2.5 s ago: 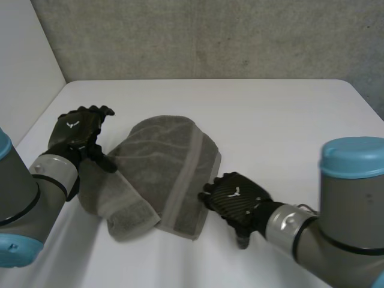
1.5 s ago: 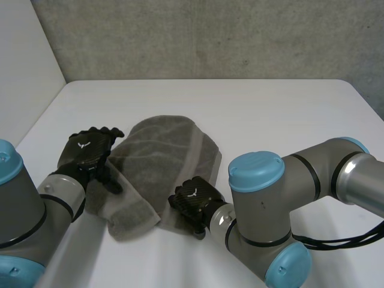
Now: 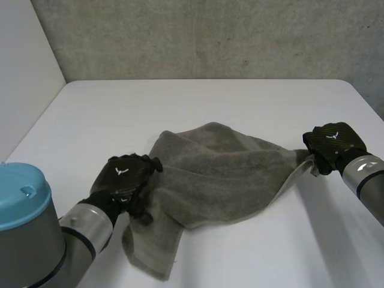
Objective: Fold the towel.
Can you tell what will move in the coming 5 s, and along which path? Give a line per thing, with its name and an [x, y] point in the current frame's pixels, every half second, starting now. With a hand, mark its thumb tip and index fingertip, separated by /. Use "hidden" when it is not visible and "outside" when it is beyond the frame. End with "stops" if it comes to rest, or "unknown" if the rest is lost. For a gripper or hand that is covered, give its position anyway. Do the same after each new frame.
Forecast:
gray towel: [207, 182] [203, 173] [199, 163] [195, 153] [188, 159] [190, 162] [201, 163] [198, 162] [203, 155] [207, 155] [206, 157]
left robot hand: [149, 221]/[160, 170] [139, 193]/[150, 154] [130, 165]/[139, 138] [120, 137]/[129, 122] [123, 162]/[135, 145] [129, 180]/[145, 154] [137, 190]/[161, 148] [135, 223]/[152, 189] [128, 199]/[138, 176] [123, 177]/[130, 157] [126, 181]/[135, 160]
right robot hand: [320, 171]/[309, 151] [309, 155]/[298, 137] [298, 139]/[287, 122] [287, 123]/[277, 108] [279, 160]/[264, 141] [296, 169]/[281, 149] [339, 146]/[331, 130] [333, 154]/[326, 136] [331, 159]/[323, 142] [329, 164]/[321, 147] [328, 167]/[319, 150]

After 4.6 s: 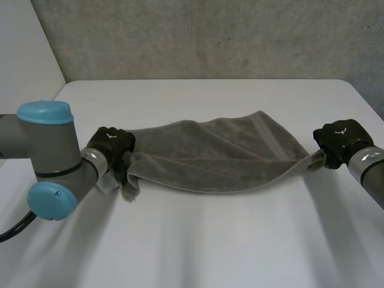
gray towel: [206, 156] [206, 158] [210, 152] [225, 129] [210, 113] [192, 154] [196, 160] [207, 163] [207, 156] stops
left robot hand: [122, 178]/[130, 157] [127, 182]/[136, 160] [119, 161]/[129, 141] [101, 106]/[112, 86] [108, 78]/[118, 58] [118, 161]/[131, 147] [94, 154]/[112, 143] [128, 172]/[140, 158] [124, 168]/[141, 140] [127, 187]/[145, 151] [128, 199]/[146, 162]
right robot hand: [329, 165]/[320, 148] [328, 167]/[319, 151] [341, 135]/[332, 118] [361, 61]/[350, 46] [321, 49]/[310, 31] [291, 166]/[276, 146] [335, 156]/[321, 137] [317, 172]/[304, 156] [318, 165]/[305, 146] [315, 170]/[301, 151] [312, 175]/[297, 155]

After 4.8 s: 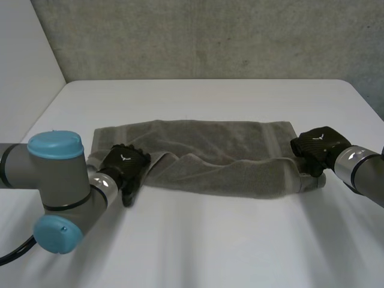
gray towel: [206, 158] [206, 158] [206, 158] [202, 141] [187, 155] [185, 172] [184, 172] stops
left robot hand: [128, 203]/[147, 164] [129, 192]/[144, 160] [128, 181]/[140, 155] [100, 155]/[110, 135] [84, 160]/[96, 140] [99, 182]/[109, 146] [112, 207]/[121, 161] [118, 215]/[126, 167] [114, 202]/[121, 160] [107, 192]/[113, 154] [94, 182]/[100, 150]
right robot hand: [313, 174]/[298, 154] [312, 176]/[296, 156] [310, 178]/[295, 158] [329, 143]/[315, 123] [350, 146]/[338, 135] [331, 179]/[318, 163] [304, 217]/[282, 181] [292, 234]/[267, 193] [299, 223]/[279, 192] [302, 218]/[284, 187] [305, 215]/[286, 184]

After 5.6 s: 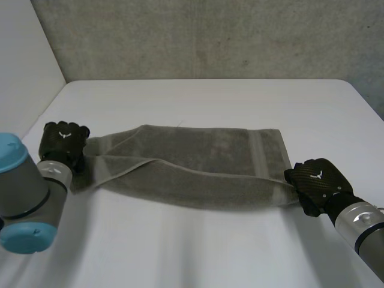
gray towel: [185, 168] [182, 168] [183, 167] [184, 167] [186, 158] [192, 164] [199, 175] [194, 168] [194, 166] [195, 166] [206, 166]
left robot hand: [79, 170]/[85, 144] [92, 211]/[107, 172] [81, 205]/[101, 169] [78, 189]/[95, 166] [58, 163]/[70, 143] [62, 162]/[74, 145] [73, 166]/[86, 155] [87, 150]/[94, 135] [93, 151]/[98, 122] [97, 157]/[100, 110] [100, 165]/[102, 114]
right robot hand: [308, 212]/[289, 181] [307, 213]/[288, 182] [307, 215]/[287, 183] [307, 214]/[287, 183] [335, 188]/[319, 168] [336, 176]/[320, 161] [328, 170]/[311, 157] [302, 154]/[292, 138] [304, 164]/[291, 140] [313, 180]/[294, 148] [322, 186]/[307, 159]

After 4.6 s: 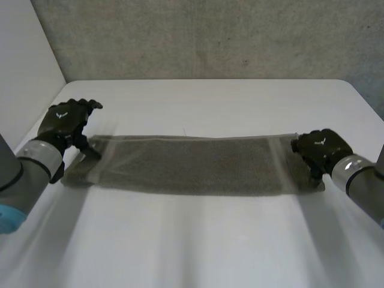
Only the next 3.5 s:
gray towel: [195, 166] [218, 167] [244, 170] [227, 172] [221, 176] [215, 178] [193, 180] [190, 182]
left robot hand: [98, 158]/[101, 107] [100, 165]/[102, 114] [100, 166]/[103, 114] [101, 167]/[104, 115] [105, 170]/[107, 118] [107, 165]/[110, 111] [114, 137]/[116, 74] [144, 142]/[145, 82]
right robot hand: [314, 183]/[295, 149] [338, 177]/[324, 151] [318, 144]/[305, 123] [212, 149]/[194, 123] [239, 183]/[222, 155] [261, 211]/[244, 189] [179, 209]/[163, 187] [217, 186]/[185, 138]

